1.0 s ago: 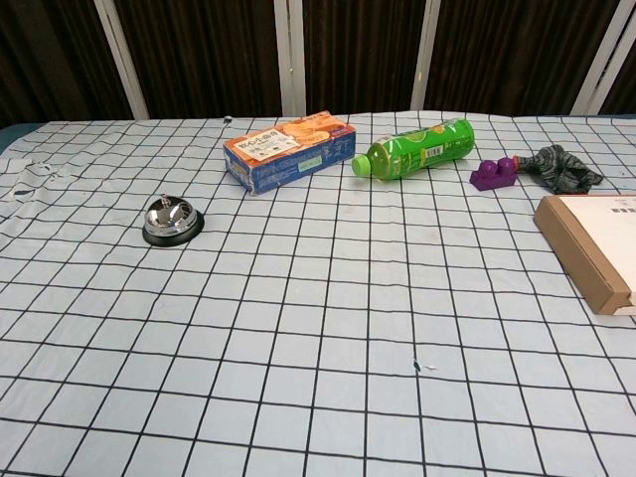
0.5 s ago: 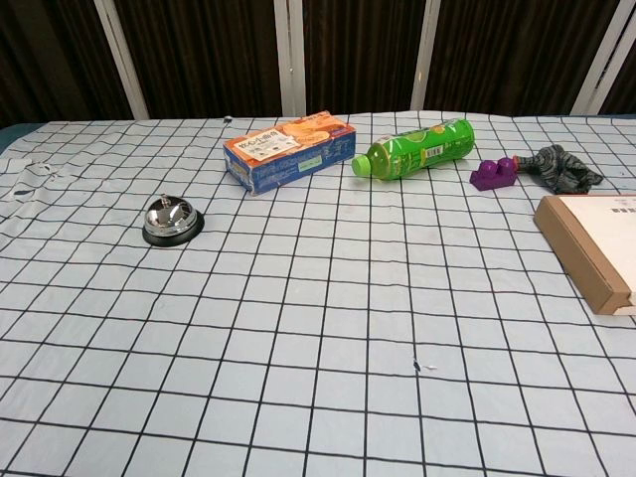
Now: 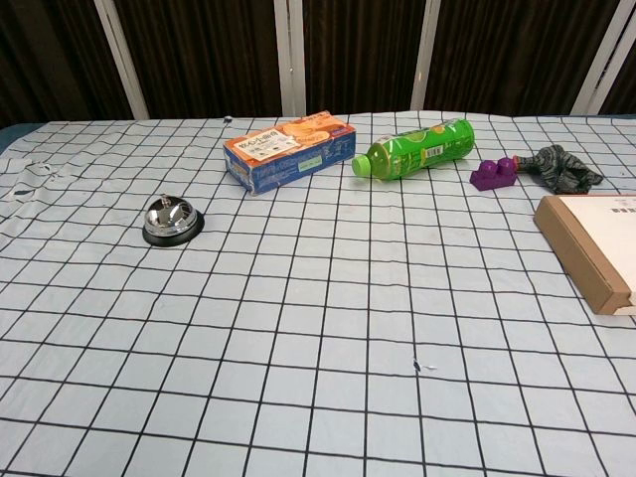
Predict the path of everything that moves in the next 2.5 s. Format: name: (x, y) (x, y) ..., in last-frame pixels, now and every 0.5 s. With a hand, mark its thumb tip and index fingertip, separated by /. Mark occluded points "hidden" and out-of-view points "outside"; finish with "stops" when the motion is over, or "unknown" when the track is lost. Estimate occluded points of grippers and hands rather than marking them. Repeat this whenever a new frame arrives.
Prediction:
left robot hand: outside (40, 143)/(89, 93) (148, 195)/(184, 154) (189, 222)/(223, 185) (138, 126)/(184, 72) outside

